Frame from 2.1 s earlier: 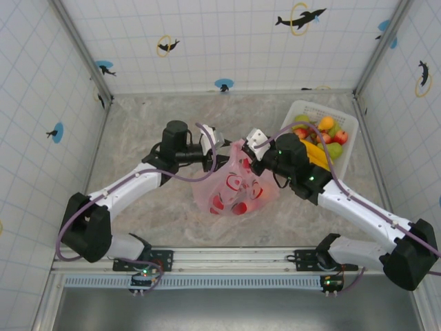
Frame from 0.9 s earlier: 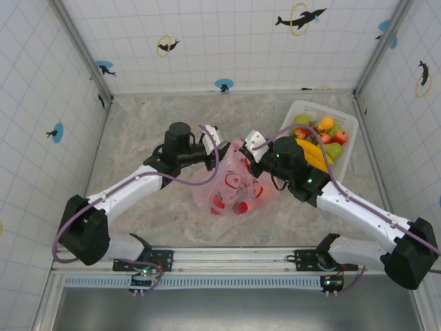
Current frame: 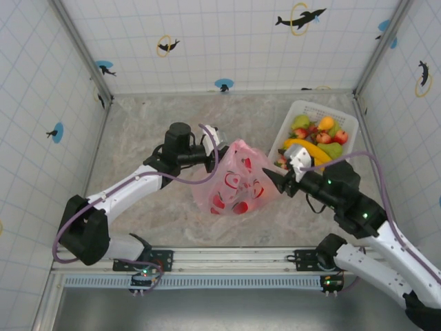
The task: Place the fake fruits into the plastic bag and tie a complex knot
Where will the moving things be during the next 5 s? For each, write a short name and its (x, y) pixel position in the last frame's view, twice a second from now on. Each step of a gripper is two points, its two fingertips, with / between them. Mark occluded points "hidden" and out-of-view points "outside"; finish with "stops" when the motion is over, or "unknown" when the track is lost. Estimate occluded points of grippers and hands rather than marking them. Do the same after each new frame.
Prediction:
robot's left gripper: (236, 151)/(236, 151) (236, 153)/(236, 153) (236, 154)/(236, 154) (236, 153)/(236, 153) (236, 153)/(236, 153) (230, 145)/(230, 145) (214, 143)/(214, 143) (193, 147)/(193, 147) (206, 136)/(218, 134) (224, 150)/(232, 142) (230, 149)/(235, 144)
robot's right gripper: (263, 169)/(277, 152) (250, 181)/(257, 171) (251, 169)/(260, 160) (250, 157)/(260, 147) (252, 149)/(256, 144) (260, 149)/(260, 149) (275, 157)/(276, 157) (283, 167)/(283, 167) stops

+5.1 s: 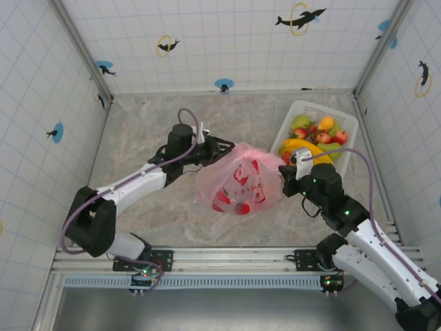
pink plastic bag: (240, 181) (240, 179) (238, 179) (239, 181) (241, 183) (241, 182) (231, 170) (223, 161) stops
robot's left gripper: (231, 149)/(234, 145) (222, 142)/(223, 142) (195, 150)/(195, 150) (177, 154)/(177, 154) (186, 149)/(195, 141) (216, 153)/(226, 145) (204, 136)/(204, 136) (181, 125)/(181, 125) (182, 140)/(182, 140) (157, 129)/(165, 121) (109, 145)/(128, 131)
robot's right gripper: (279, 167)/(280, 167) (280, 167)/(280, 166) (281, 169)/(281, 169) (291, 177)/(291, 177) (280, 176)/(287, 174) (280, 177)/(286, 175) (272, 171)/(273, 171) (258, 149)/(258, 149) (265, 157)/(265, 157) (268, 151)/(290, 146) (334, 149)/(360, 159)

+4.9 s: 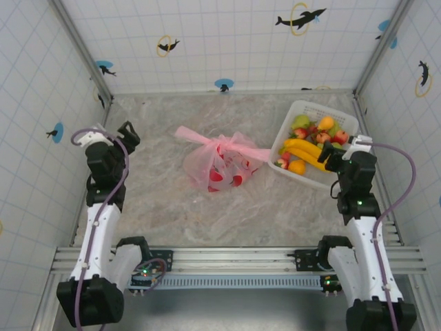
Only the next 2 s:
white basket of fake fruits: (314, 143) (314, 143) (308, 135) (304, 130) (304, 130)
robot's left gripper: (111, 137)/(129, 123) (111, 163)/(132, 152) (125, 157)/(147, 152) (133, 152)/(157, 151) (132, 150)/(156, 148)
robot's right gripper: (325, 142)/(353, 149) (334, 157)/(358, 168) (320, 142)/(344, 150) stops

